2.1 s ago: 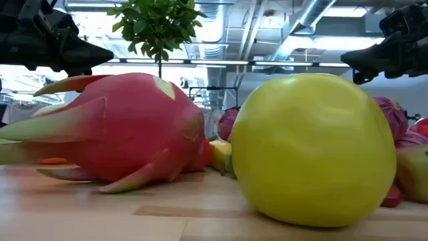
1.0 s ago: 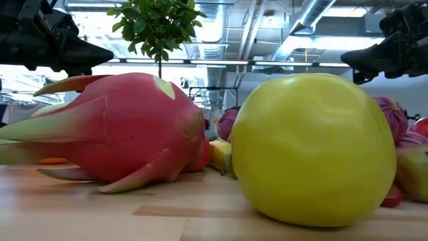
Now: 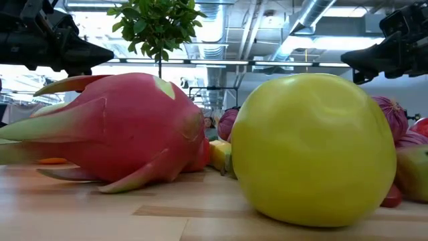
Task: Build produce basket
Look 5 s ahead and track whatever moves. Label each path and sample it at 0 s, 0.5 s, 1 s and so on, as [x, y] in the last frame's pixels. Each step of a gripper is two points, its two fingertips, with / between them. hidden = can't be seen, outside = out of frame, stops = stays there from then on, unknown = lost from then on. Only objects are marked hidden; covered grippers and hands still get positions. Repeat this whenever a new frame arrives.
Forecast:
robot's left gripper: [113, 58]/[113, 58] [115, 60]/[115, 60] [116, 64]/[116, 63] [116, 66]/[117, 60] [113, 77]/[117, 57] [115, 77]/[118, 57] [117, 70]/[115, 49] [115, 70]/[111, 44] [112, 67]/[104, 38] [109, 68]/[99, 38] [109, 67]/[99, 37]
robot's right gripper: [344, 59]/[339, 61] [338, 63]/[335, 65] [333, 39]/[330, 43] [344, 7]/[341, 13] outside [372, 26]/[372, 49] outside outside outside outside outside

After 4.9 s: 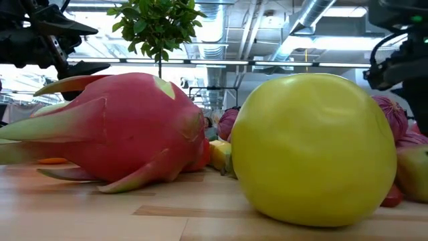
red apple: [427, 137] hidden [344, 52] [308, 79] hidden hidden hidden hidden hidden hidden hidden
robot's left gripper: [108, 66]/[98, 37] [109, 67]/[99, 37] [110, 67]/[101, 38] [113, 68]/[106, 40] [115, 70]/[112, 44] [116, 73]/[116, 48] [110, 82]/[116, 57] [104, 81]/[115, 64] [116, 82]/[116, 56] stops
robot's right gripper: outside [417, 136]/outside [319, 49]/[338, 64] [287, 86]/[303, 91] [278, 128]/[293, 129] [273, 137]/[287, 136] [270, 121]/[285, 122] [264, 118]/[277, 119] [268, 119]/[282, 118] [275, 106]/[287, 107] [277, 39]/[285, 59]

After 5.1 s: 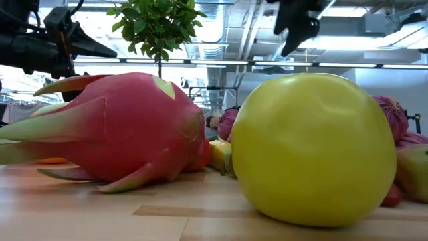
robot's left gripper: [116, 84]/[116, 57] [116, 86]/[116, 60] [115, 89]/[120, 63] [116, 88]/[119, 63] [117, 84]/[115, 61] [115, 49]/[111, 21] [109, 49]/[105, 22] [109, 52]/[105, 25] [108, 53]/[106, 26] [108, 54]/[106, 26] [107, 57]/[105, 29]
robot's right gripper: [269, 33]/[278, 56] [219, 64]/[229, 81] [212, 62]/[222, 74] [199, 40]/[211, 59] [174, 13]/[190, 31] [143, 62]/[164, 72] [109, 96]/[134, 102] [118, 143]/[141, 139] [121, 141]/[141, 139] [146, 59]/[164, 69] [239, 42]/[248, 43]

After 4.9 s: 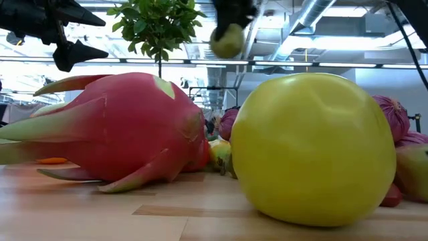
robot's left gripper: [108, 55]/[106, 27] [107, 59]/[111, 33] [107, 57]/[109, 32] [105, 61]/[107, 36] [105, 60]/[108, 35] [105, 61]/[109, 37] [106, 58]/[105, 31] [105, 61]/[106, 36] [104, 63]/[106, 39] stops
robot's right gripper: [224, 42]/[235, 44] [270, 34]/[281, 36] [292, 72]/[305, 70] [293, 105]/[306, 102] [290, 115]/[305, 113] [289, 116]/[307, 113] [225, 47]/[241, 65] [120, 44]/[149, 60] [55, 81]/[96, 90] [36, 113]/[84, 120] [53, 133]/[95, 133]

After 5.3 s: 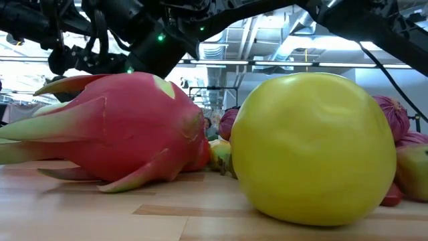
orange: hidden hidden hidden hidden hidden [194, 63] [241, 40] [273, 54] [292, 63] hidden hidden
purple onion: [385, 121] [385, 121] [390, 120] [393, 120] stops
robot's left gripper: [104, 63]/[107, 40] [104, 63]/[107, 40] [104, 63]/[107, 40] [104, 63]/[107, 40] [104, 63]/[107, 40] [104, 63]/[107, 40] [104, 63]/[107, 40] [102, 68]/[105, 46] stops
robot's right gripper: [66, 144]/[105, 140] [96, 119]/[128, 120] [114, 140]/[144, 138] [118, 143]/[142, 143] [124, 113]/[147, 116] [167, 66]/[184, 71] [226, 46]/[238, 45] [259, 48]/[270, 45] [277, 106]/[290, 104] [286, 127]/[300, 125] [287, 130]/[304, 127]

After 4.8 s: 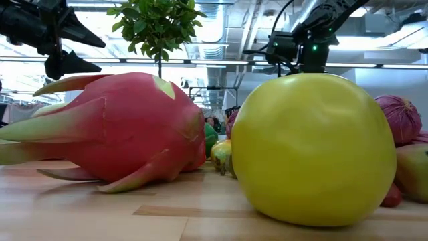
pink dragon fruit: [115, 132] [115, 132] [115, 132] [115, 132] [117, 125] [121, 116] [124, 106] hidden hidden hidden hidden
robot's left gripper: [101, 70]/[105, 48] [101, 70]/[105, 48] [100, 71]/[104, 49] [100, 72]/[104, 50] [95, 80]/[100, 60] stops
robot's right gripper: [287, 130]/[303, 127] [268, 97]/[286, 101] outside/[242, 24] [146, 7]/[159, 44] [127, 115]/[135, 122] [133, 135]/[141, 138] [127, 53]/[132, 60] [213, 19]/[218, 21] [264, 90]/[270, 89] [266, 111]/[275, 110] [257, 104]/[273, 104]

